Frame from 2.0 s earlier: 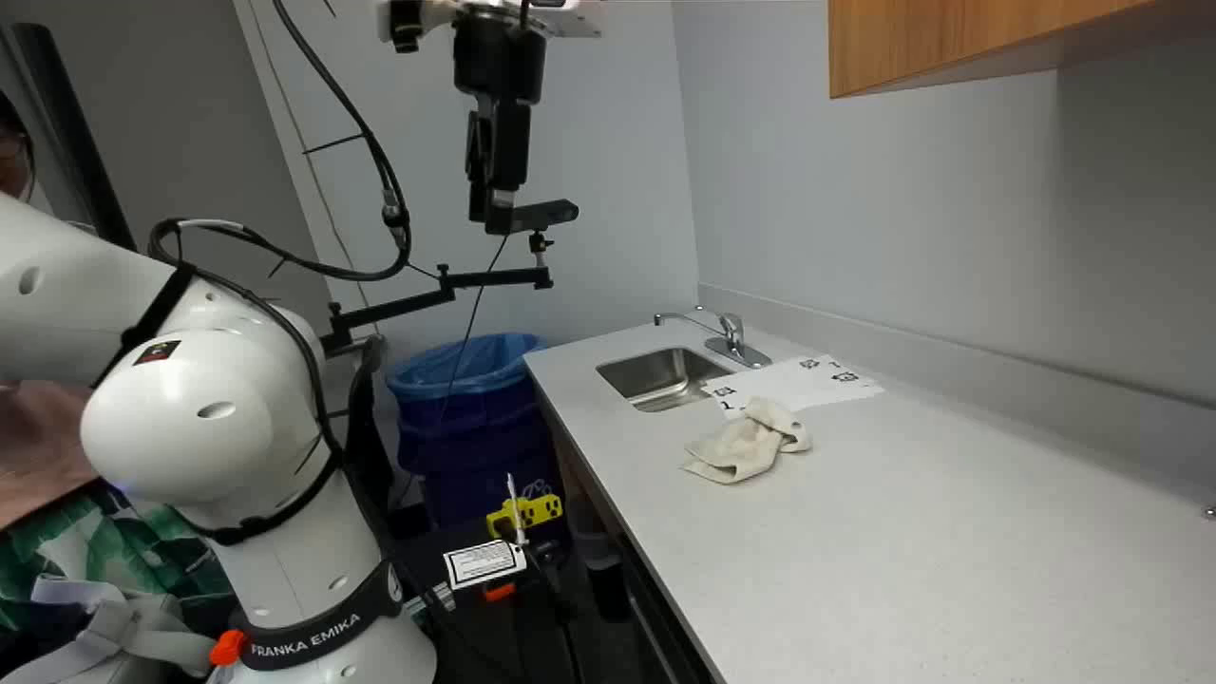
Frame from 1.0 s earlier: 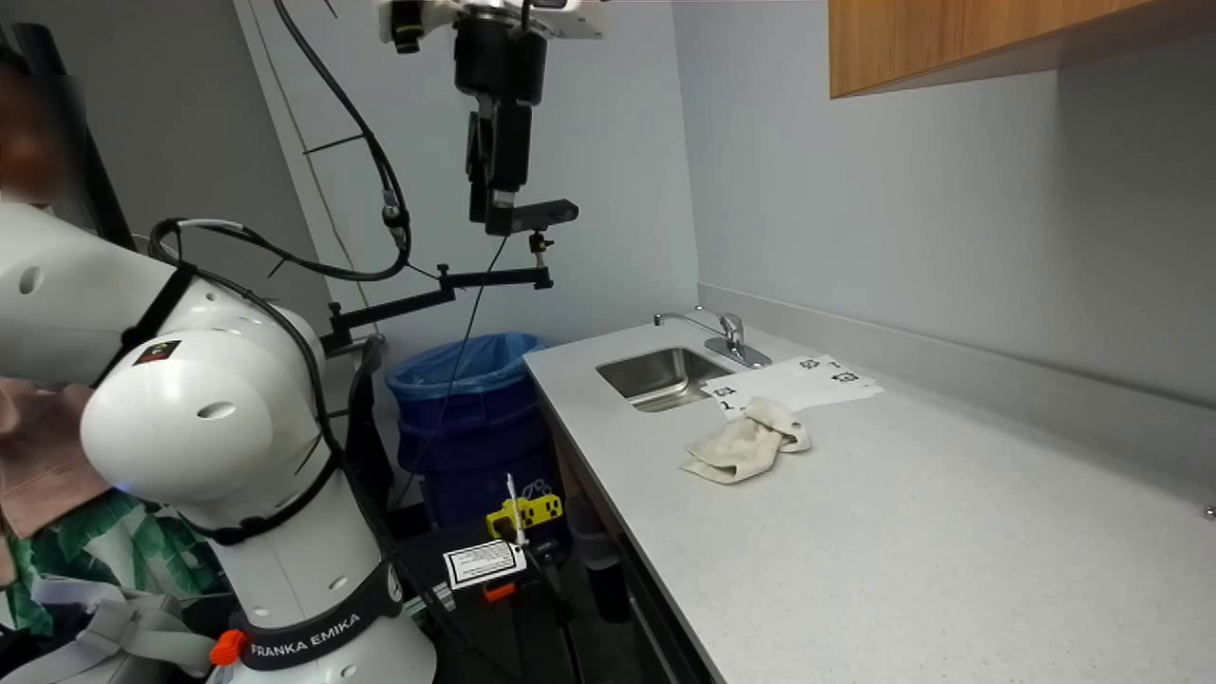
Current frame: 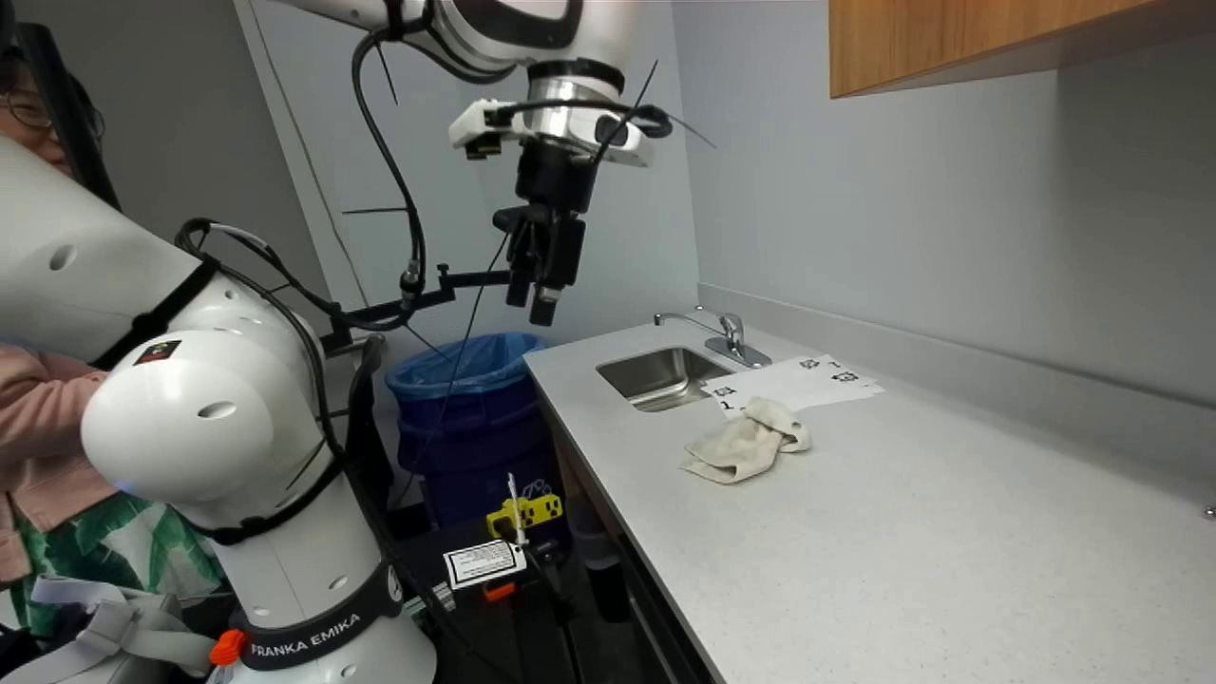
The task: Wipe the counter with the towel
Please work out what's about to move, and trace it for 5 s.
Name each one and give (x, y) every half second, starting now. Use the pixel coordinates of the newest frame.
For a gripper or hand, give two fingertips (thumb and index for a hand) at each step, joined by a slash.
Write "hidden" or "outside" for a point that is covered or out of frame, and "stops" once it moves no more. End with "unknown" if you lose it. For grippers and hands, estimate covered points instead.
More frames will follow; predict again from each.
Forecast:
gripper: (540, 321)/(517, 306) (648, 358)/(606, 355) (710, 353)/(662, 357) (712, 352)/(664, 356) (728, 358)/(679, 360) (756, 377)/(707, 374) (755, 412)/(707, 404) (784, 422)/(736, 414) (783, 435)/(737, 426) (780, 438)/(748, 431) (793, 427)/(784, 425)

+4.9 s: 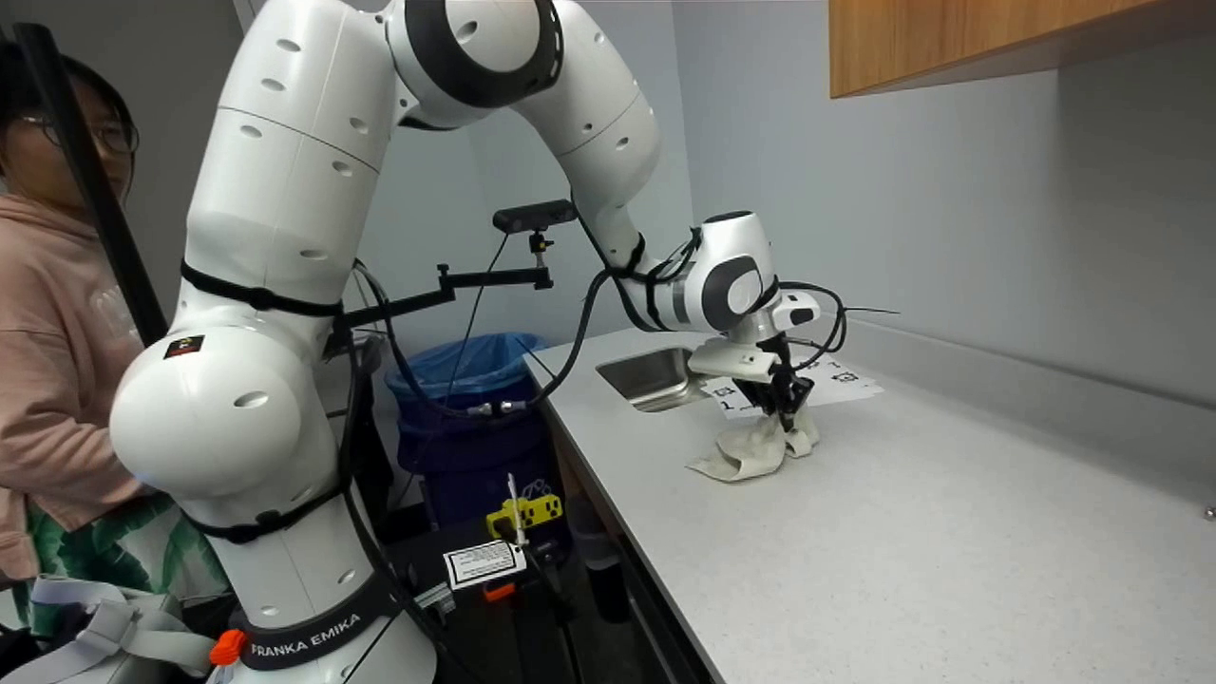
white towel: (758, 445) (808, 452) (835, 469) (822, 466) (803, 453) (802, 450) (802, 454) (830, 493) (863, 539) (847, 524) (814, 494)
gripper: (788, 428)/(778, 425) (835, 427)/(829, 425) (883, 449)/(877, 446) (838, 448)/(834, 444) (817, 437)/(814, 432) (821, 434)/(817, 430) (821, 436)/(818, 432) (889, 516)/(884, 511) (915, 556)/(912, 551) (886, 526)/(883, 522) (845, 488)/(841, 485)

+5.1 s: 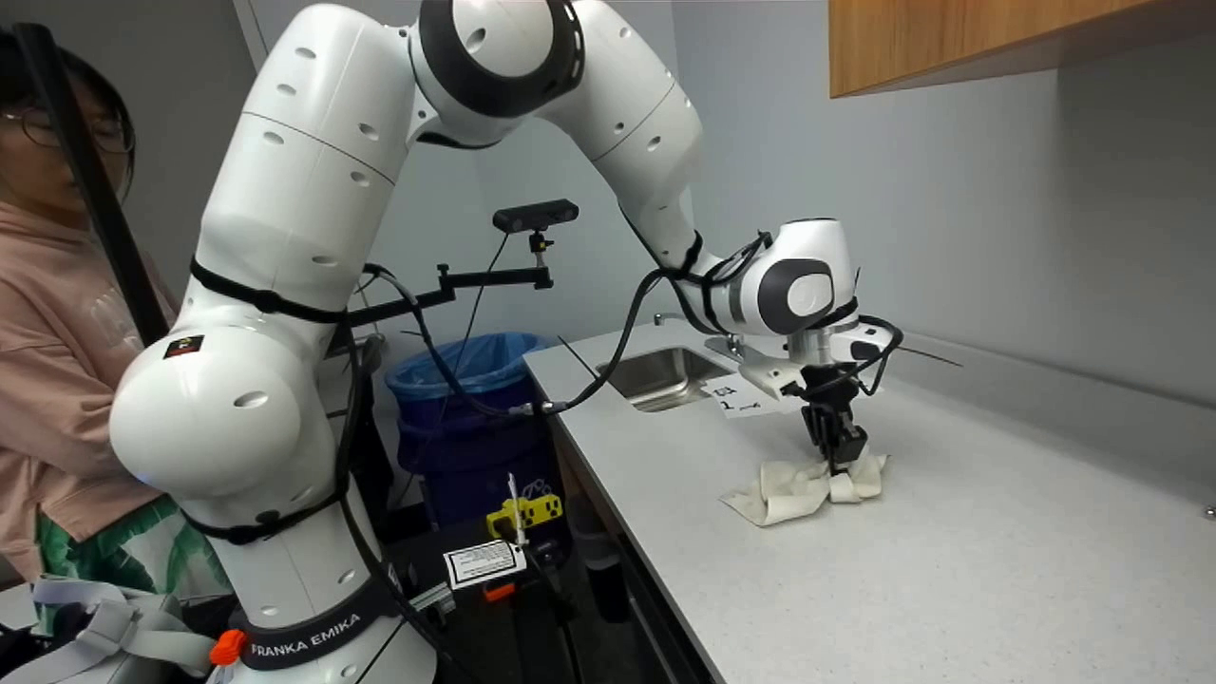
white towel: (806, 486) (833, 497) (887, 536) (894, 541) (866, 517) (822, 485) (829, 487) (861, 506) (927, 559) (915, 552) (846, 499)
gripper: (841, 483)/(837, 480) (866, 493)/(862, 490) (935, 547)/(930, 542) (971, 586)/(967, 580) (926, 537)/(922, 532) (857, 481)/(853, 479) (837, 467)/(833, 465) (903, 509)/(899, 506) (976, 575)/(971, 569) (963, 565)/(959, 560) (881, 496)/(877, 493)

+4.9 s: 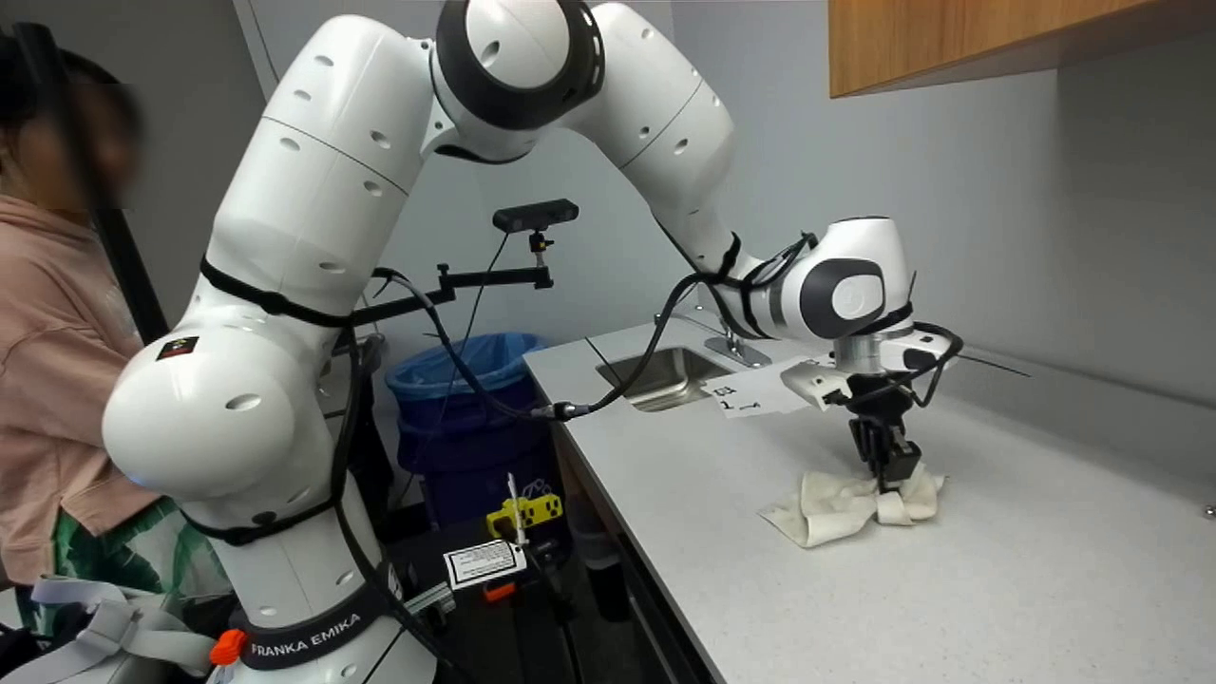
white towel: (853, 503) (807, 476) (830, 488) (889, 531) (905, 550) (843, 510) (773, 472) (751, 457) (762, 441) (767, 435) (781, 462)
gripper: (892, 504)/(888, 500) (840, 471)/(836, 469) (872, 489)/(867, 487) (939, 545)/(935, 541) (951, 572)/(948, 566) (881, 515)/(877, 511) (802, 465)/(798, 463) (776, 445)/(772, 444) (783, 422)/(778, 422) (788, 406)/(769, 405) (801, 404)/(761, 402)

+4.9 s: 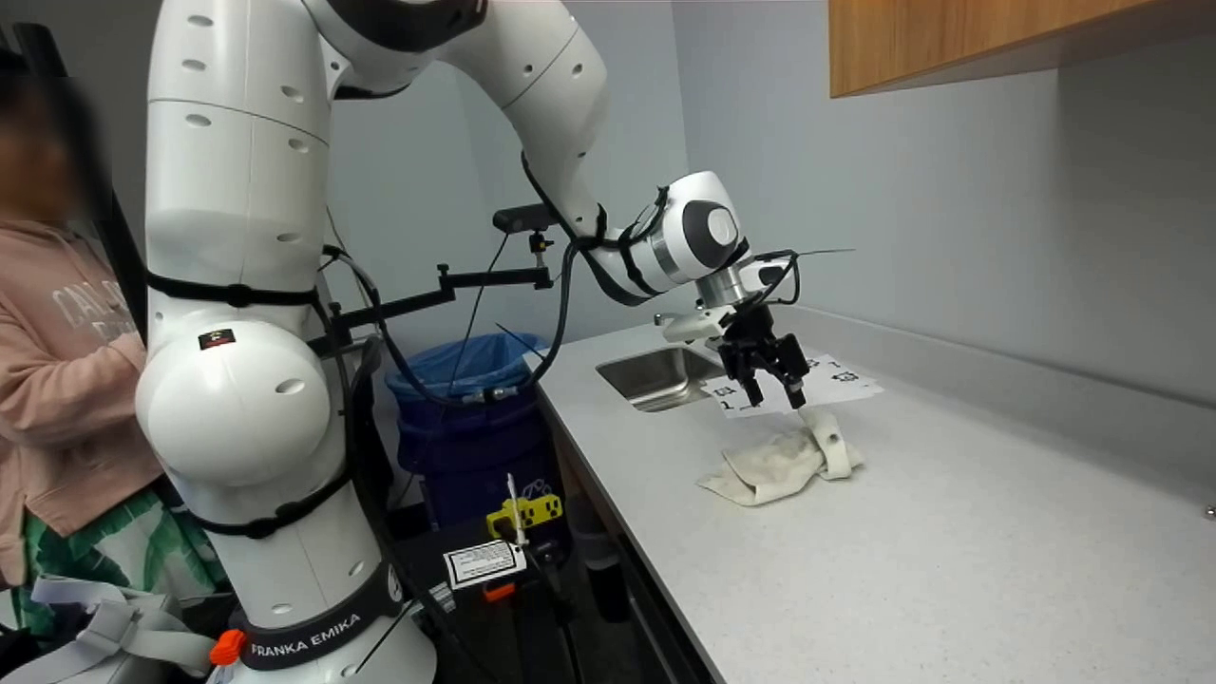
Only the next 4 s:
human hand: outside outside outside (27, 231)/(43, 236) (6, 234)/(20, 247) (6, 251)/(23, 268) outside outside outside
gripper: (799, 405)/(760, 403) (815, 415)/(774, 409) (798, 445)/(764, 430) (760, 456)/(733, 437) (750, 433)/(721, 416) (768, 426)/(735, 409) stops

